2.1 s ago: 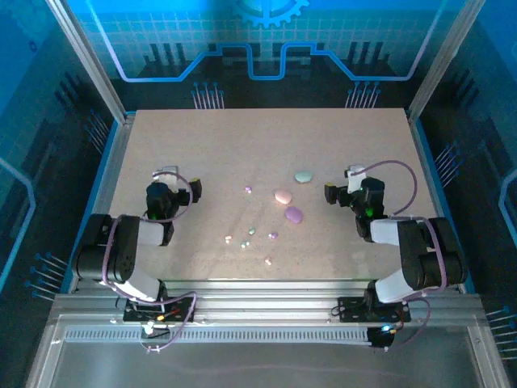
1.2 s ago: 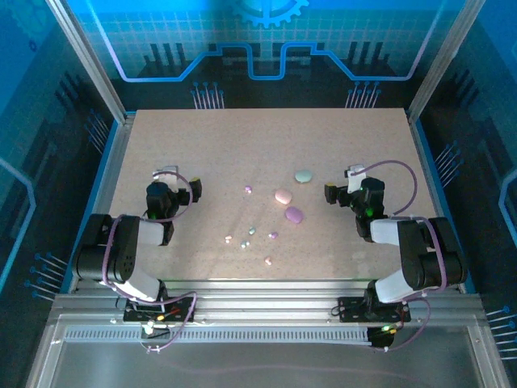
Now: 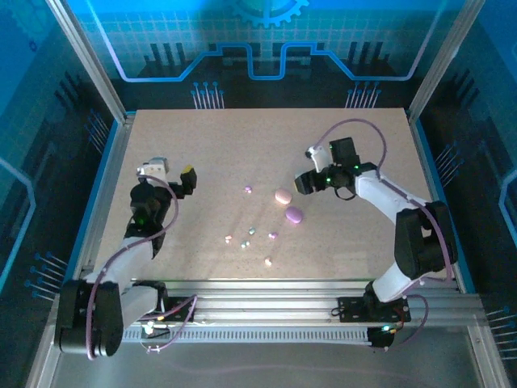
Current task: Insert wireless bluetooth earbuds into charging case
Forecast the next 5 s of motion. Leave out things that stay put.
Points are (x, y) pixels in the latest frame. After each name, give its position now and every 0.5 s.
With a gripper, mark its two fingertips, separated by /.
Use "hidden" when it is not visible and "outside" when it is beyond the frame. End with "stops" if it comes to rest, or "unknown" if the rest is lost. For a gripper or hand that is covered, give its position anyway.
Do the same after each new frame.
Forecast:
pink charging case: (283, 196) (283, 196) hidden hidden hidden (277, 175) (276, 175) (276, 176) (277, 174) (279, 172) (281, 171)
robot's left gripper: (158, 164)/(188, 165) (173, 167)/(199, 165) (168, 175)/(191, 168) (173, 173)/(196, 167) (182, 172)/(203, 167) (227, 168)/(246, 167) (263, 173)/(278, 174) (271, 177)/(279, 176) (273, 177)/(278, 177) (275, 171)/(279, 170) (279, 171)/(281, 169)
robot's right gripper: (297, 182)/(313, 176) (282, 195)/(296, 185) (277, 200)/(291, 188) (279, 203)/(289, 193) (280, 201)/(287, 195) (276, 182)/(282, 173) (275, 180)/(280, 171) (274, 182)/(279, 172) (274, 186)/(280, 171) (283, 185)/(293, 165) (283, 180)/(289, 162)

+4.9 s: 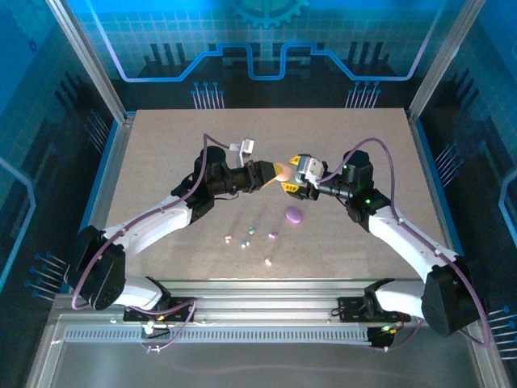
robot's left gripper: (278, 172)/(281, 170) (279, 171)/(282, 168) (277, 171)/(282, 168) (267, 164)/(279, 173) (269, 167)/(275, 186) (272, 170)/(276, 187) (273, 171)/(277, 186) stops
robot's right gripper: (283, 181)/(290, 162) (282, 179)/(287, 163) (282, 178)/(286, 166) (280, 176)/(282, 165) (280, 183)/(280, 172) (280, 183)/(280, 172) (279, 183)/(280, 172) (279, 183)/(279, 172) (279, 185)/(279, 172) (279, 186)/(280, 168) (280, 181)/(283, 165)

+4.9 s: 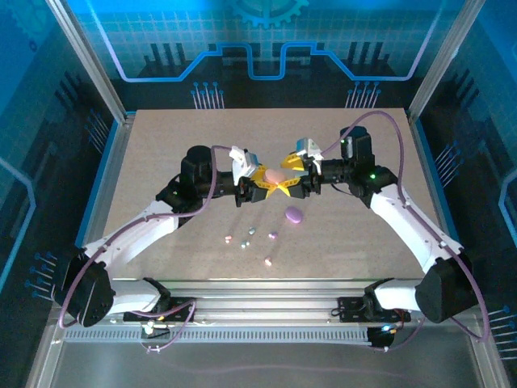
pink charging case: (275, 176) (274, 175) (274, 175) (275, 179) (277, 179) (265, 171) (243, 158) (238, 158) (232, 157) (228, 157) (228, 157)
robot's left gripper: (273, 175)/(276, 185) (272, 173)/(275, 183) (272, 173)/(275, 183) (274, 180)/(277, 190) (275, 181)/(277, 191) (262, 173)/(267, 182) (241, 161)/(247, 169) (229, 158)/(236, 166) (225, 158)/(233, 166) stops
robot's right gripper: (280, 182)/(282, 165) (280, 179)/(283, 164) (280, 179)/(283, 164) (281, 174)/(286, 159) (280, 175)/(284, 158) (297, 149)/(307, 138) (283, 195)/(292, 193) (274, 249)/(284, 248) (261, 257)/(275, 257) (263, 256)/(273, 257) (260, 256)/(268, 256)

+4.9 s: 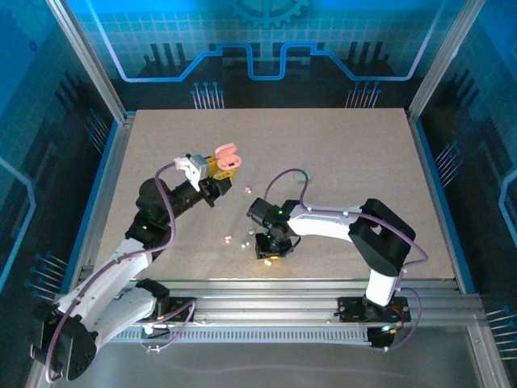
pink charging case: (228, 157) (228, 157) (228, 157) (229, 158) (233, 160) (237, 163) (249, 169) (258, 174) stops
pink earbud: (268, 261) (268, 261) (268, 262) (269, 254) (270, 230) (272, 207) (275, 189) (277, 177) stops
robot's left gripper: (225, 159)/(233, 167) (225, 159)/(233, 167) (225, 159)/(233, 167) (225, 159)/(233, 167) (227, 160)/(235, 168) (233, 164)/(240, 172) (249, 175)/(255, 183) (256, 176)/(261, 185) (259, 175)/(264, 184) stops
robot's right gripper: (261, 257)/(270, 256) (261, 257)/(269, 256) (261, 260)/(268, 258) (263, 260)/(268, 259) (265, 216)/(268, 217) (270, 200)/(271, 203) (276, 177)/(276, 179) (275, 169)/(276, 171) stops

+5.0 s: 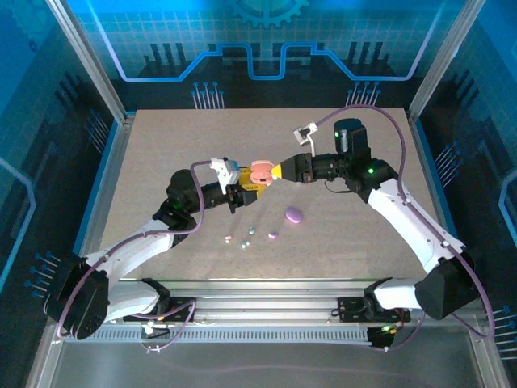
pink charging case: (262, 173) (262, 172) (262, 171) (261, 171) (261, 171) (261, 171) (255, 168) (246, 163) (233, 155) (207, 136) (207, 136)
pink earbud: (275, 176) (271, 176) (269, 176) (268, 177) (267, 177) (267, 178) (261, 175) (252, 169) (238, 160) (213, 140) (213, 140)
robot's left gripper: (260, 173)/(264, 183) (260, 172)/(265, 182) (260, 172)/(265, 182) (260, 172)/(265, 182) (260, 172)/(264, 181) (260, 172)/(264, 181) (257, 169)/(262, 179) (247, 164)/(254, 174) (232, 157)/(240, 166) (203, 140)/(214, 146) (203, 140)/(213, 146)
robot's right gripper: (273, 170)/(274, 171) (267, 171)/(269, 171) (267, 169)/(269, 169) (266, 170)/(269, 170) (265, 170)/(269, 170) (265, 170)/(271, 170) (271, 169)/(280, 167) (288, 178)/(295, 179) (253, 224)/(261, 225) (224, 233)/(235, 233) (222, 236)/(234, 236)

